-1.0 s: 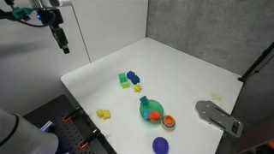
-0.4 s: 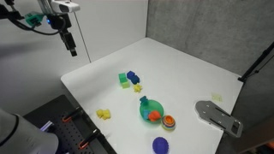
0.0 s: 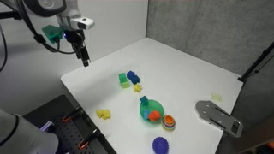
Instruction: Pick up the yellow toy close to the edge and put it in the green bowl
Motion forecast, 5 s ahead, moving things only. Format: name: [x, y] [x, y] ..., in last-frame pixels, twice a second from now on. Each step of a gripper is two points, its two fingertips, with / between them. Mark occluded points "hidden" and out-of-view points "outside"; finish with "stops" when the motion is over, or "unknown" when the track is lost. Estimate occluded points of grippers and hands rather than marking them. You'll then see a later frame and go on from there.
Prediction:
gripper: [86, 67]/[80, 59] [97, 89]/[90, 81] [106, 104]/[99, 94] [108, 115]/[102, 105] [109, 118]/[104, 108] [108, 117]/[104, 109] [110, 113]/[108, 108] [117, 104]/[117, 104] [112, 108]/[110, 102] [108, 113]/[105, 102] [107, 117]/[104, 106]

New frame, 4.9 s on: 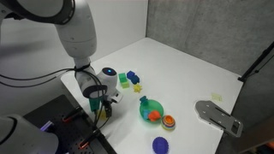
yellow toy bear: [103, 114] [102, 114] [104, 111] [115, 100] [130, 94] [142, 94] [147, 99] [149, 106] stops
gripper: [107, 117]/[104, 106] [105, 119]/[103, 109] [107, 115]/[106, 108] [118, 106]/[116, 99] [136, 98]/[134, 92] [147, 99]/[145, 93] [151, 104]/[149, 97] [150, 105]/[149, 93] [142, 90]/[140, 79] [125, 77]/[121, 68] [108, 64]/[102, 58]

